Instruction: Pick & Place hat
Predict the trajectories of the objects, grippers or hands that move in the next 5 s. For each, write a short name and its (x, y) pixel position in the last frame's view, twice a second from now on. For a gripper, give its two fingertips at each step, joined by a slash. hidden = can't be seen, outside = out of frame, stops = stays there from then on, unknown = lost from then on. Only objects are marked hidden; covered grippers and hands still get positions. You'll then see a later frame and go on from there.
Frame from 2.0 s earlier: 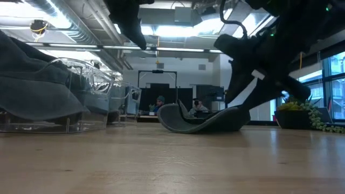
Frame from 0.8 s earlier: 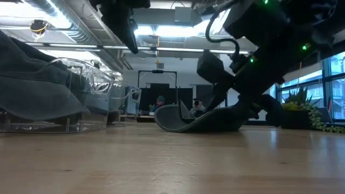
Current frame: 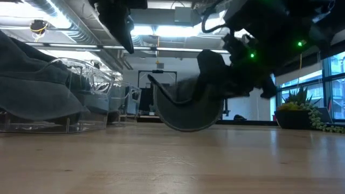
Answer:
dark grey baseball cap: (189, 102) (189, 61) (187, 60) (186, 59) (184, 57) (183, 53) (179, 47) (168, 40) (161, 39) (155, 40) (154, 40)
robot's left gripper: (133, 54)/(130, 50) (140, 38)/(142, 31) (141, 22)/(148, 10) (145, 32)/(153, 22) (149, 30)/(157, 21) (153, 25)/(160, 14) (153, 24)/(161, 13) (153, 24)/(160, 14) (152, 26)/(159, 16) (151, 28)/(159, 18) (151, 28)/(158, 18)
robot's right gripper: (213, 98)/(213, 99) (215, 52)/(215, 51) (220, 58)/(220, 58) (214, 57)/(214, 57) (202, 42)/(202, 41) (201, 40)/(201, 39) (197, 35)/(197, 34) (188, 25)/(188, 25) (176, 21)/(176, 21) (171, 21)/(171, 20) (170, 21)/(170, 21)

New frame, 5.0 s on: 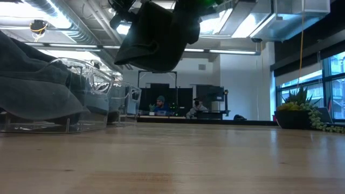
dark grey baseball cap: (154, 40) (154, 40) (154, 39) (143, 36) (121, 38) (106, 60) (97, 82) (90, 88) (87, 88) (85, 87) (81, 87)
robot's left gripper: (151, 28)/(158, 18) (157, 28)/(162, 23) (163, 19)/(163, 19) (157, 11)/(157, 11) (134, 10)/(134, 10) (123, 35)/(123, 35) (112, 60)/(112, 60) (93, 68)/(93, 69) (91, 71)/(91, 72) (83, 67)/(87, 68) (60, 60)/(65, 62)
robot's right gripper: (170, 21)/(170, 21) (170, 21)/(170, 20) (166, 23)/(167, 20) (153, 29)/(159, 28) (193, 70)/(200, 66) (217, 96)/(224, 90) (216, 95)/(224, 89) (218, 97)/(223, 90) (218, 97)/(223, 91) (218, 97)/(224, 91) (238, 99)/(244, 93)

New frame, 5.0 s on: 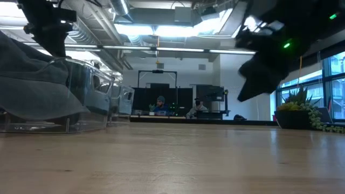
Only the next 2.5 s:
robot's left gripper: (60, 60)/(65, 62) (41, 61)/(46, 63) (80, 42)/(80, 36) (79, 24)/(73, 13) (83, 27)/(73, 15) (84, 29)/(73, 18)
robot's right gripper: (238, 99)/(244, 93) (250, 68)/(252, 70) (268, 37)/(260, 47) (284, 36)/(272, 46) (284, 42)/(273, 52) (286, 47)/(274, 56)

